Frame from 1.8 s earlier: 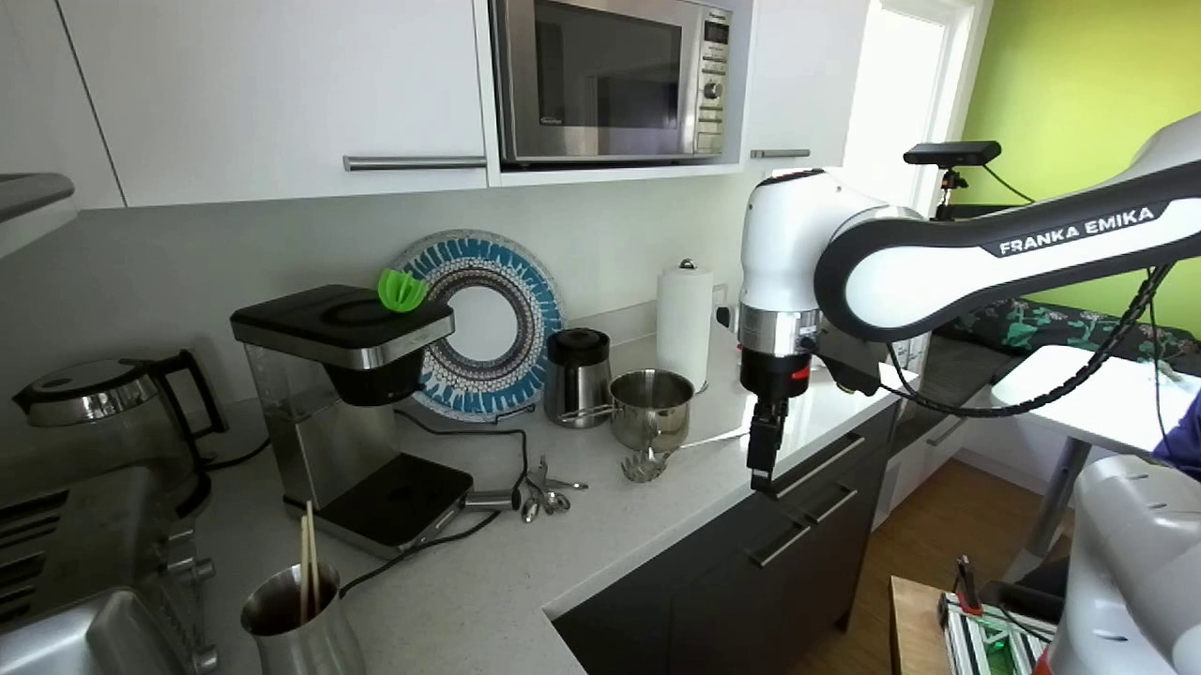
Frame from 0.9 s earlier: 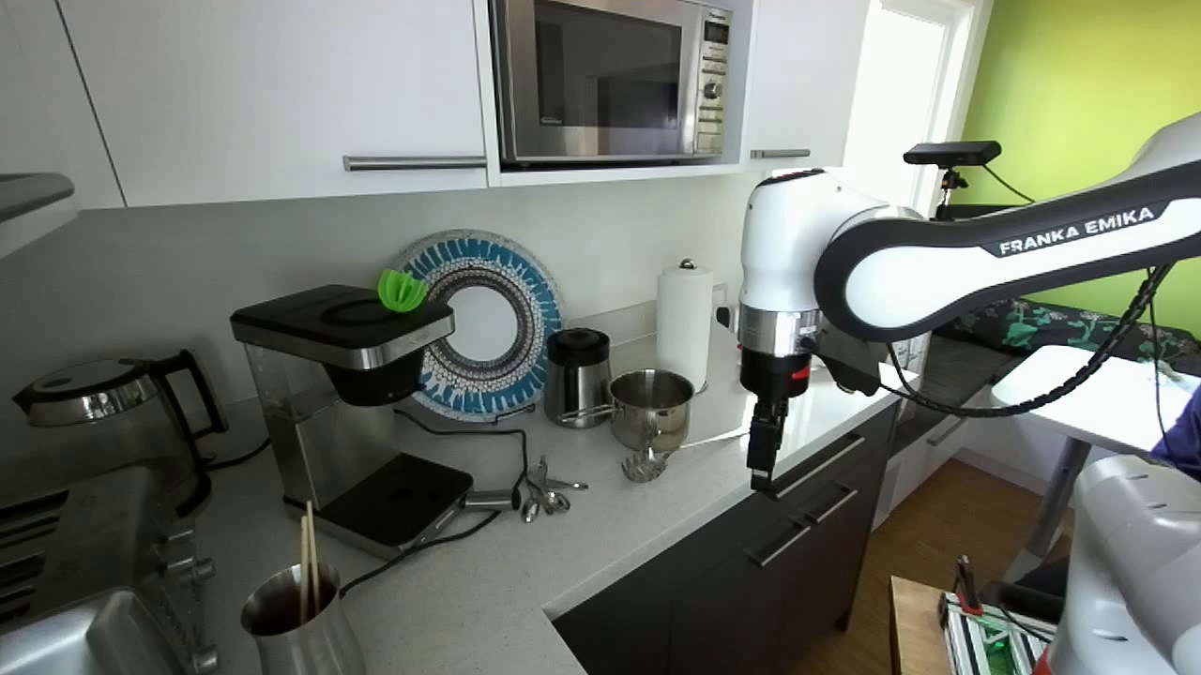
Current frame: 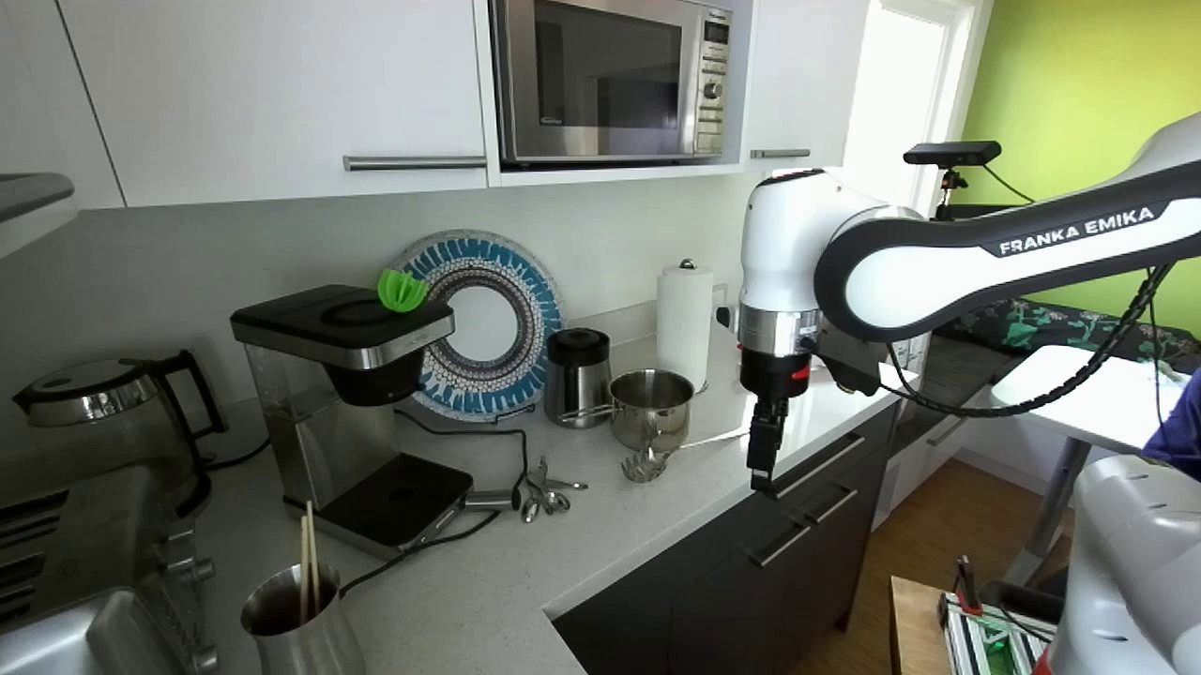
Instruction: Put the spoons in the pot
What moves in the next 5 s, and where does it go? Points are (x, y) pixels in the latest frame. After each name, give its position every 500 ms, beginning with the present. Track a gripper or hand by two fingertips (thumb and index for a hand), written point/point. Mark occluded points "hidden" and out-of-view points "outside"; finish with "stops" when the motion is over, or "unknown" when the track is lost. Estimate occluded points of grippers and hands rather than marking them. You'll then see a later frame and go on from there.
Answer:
gripper: (770, 447)/(761, 487) (770, 447)/(761, 487) (770, 447)/(761, 487) (743, 409)/(732, 446) (711, 426)/(704, 461) (690, 432)/(678, 465) (604, 431)/(568, 451) (578, 452)/(536, 466) (581, 470)/(553, 480) (565, 484)/(543, 492) (553, 483)/(539, 488)

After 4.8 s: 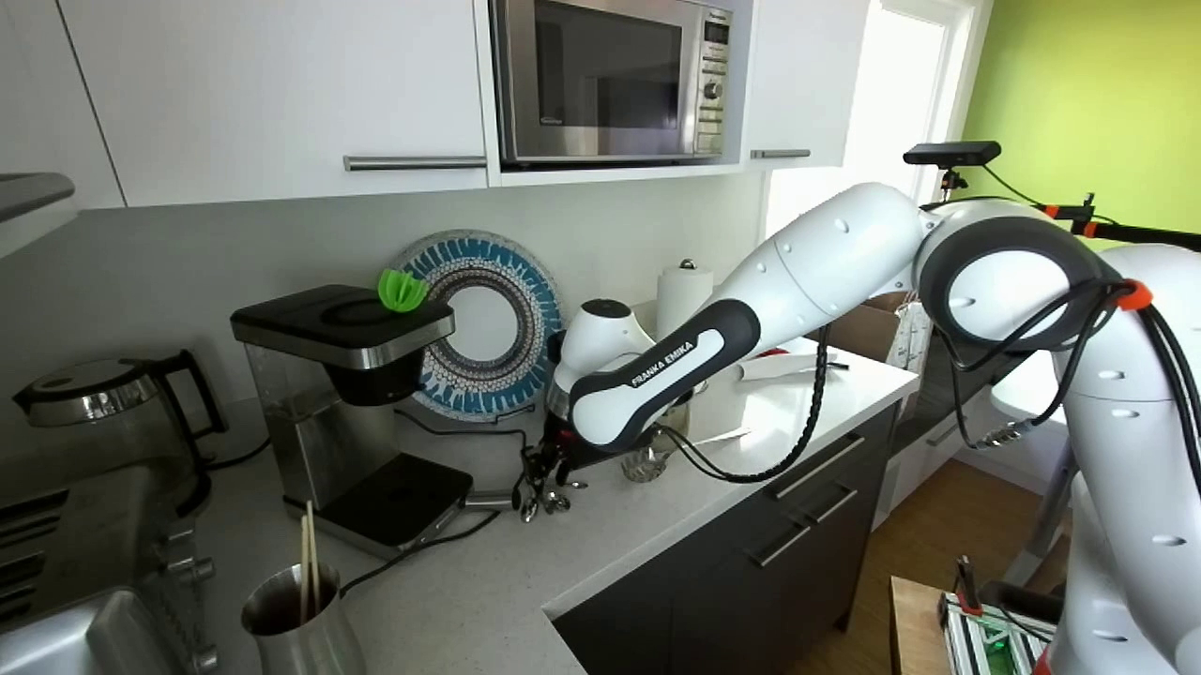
metal measuring spoons: (548, 491) (539, 487) (524, 481) (525, 475) (554, 472) (582, 468) (584, 389) (607, 319) (631, 300) (639, 309) (653, 336)
small steel cylinder: (490, 499) (482, 505) (464, 518) stops
human hand: outside outside outside outside outside outside (1169, 389)/(1174, 408) (1146, 392)/(1143, 411) (1122, 414)/(1104, 435) (1127, 435)/(1112, 454) (1111, 463)/(1095, 480)
gripper: (559, 482)/(538, 490) (546, 483)/(539, 485) (524, 469)/(518, 472) (516, 443)/(509, 445) (573, 467)/(566, 470) (602, 459)/(596, 462) (583, 375)/(577, 378) (614, 288)/(608, 289) (631, 292)/(624, 293) (637, 293)/(630, 293) (656, 315)/(649, 315)

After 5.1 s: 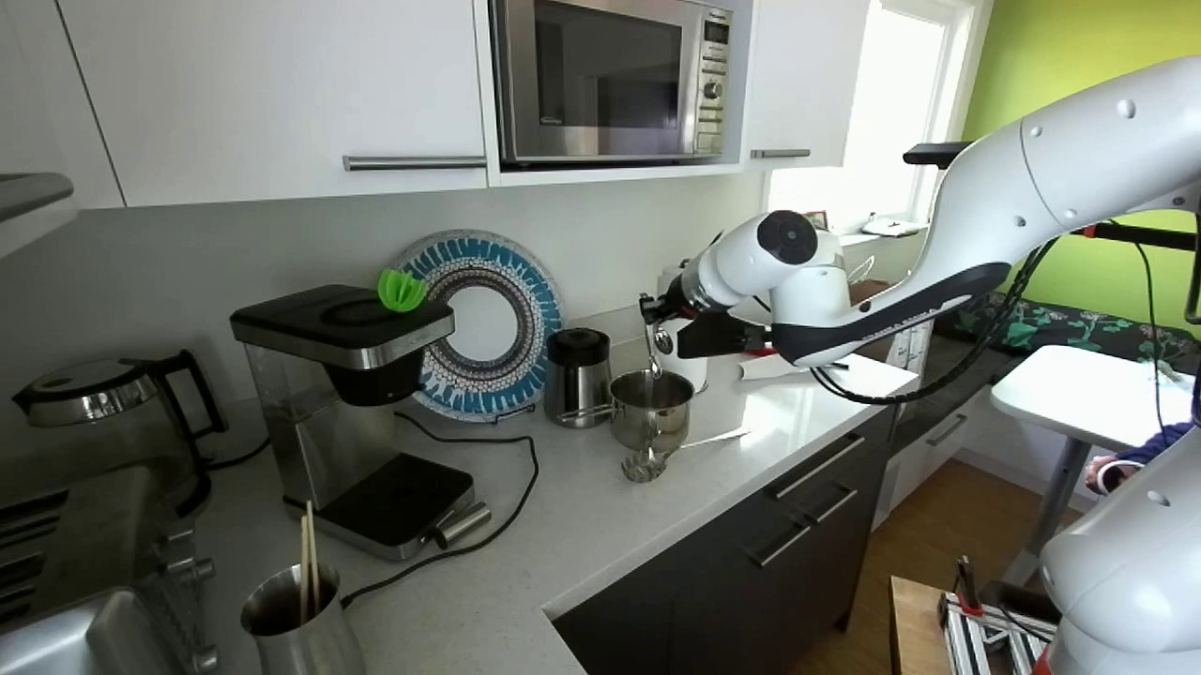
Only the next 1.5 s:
metal measuring spoons: (655, 339) (654, 367) (654, 391) (651, 401)
gripper: (655, 320)/(648, 320) (655, 350)/(648, 351) (663, 378)/(656, 378) (661, 376)/(638, 377)

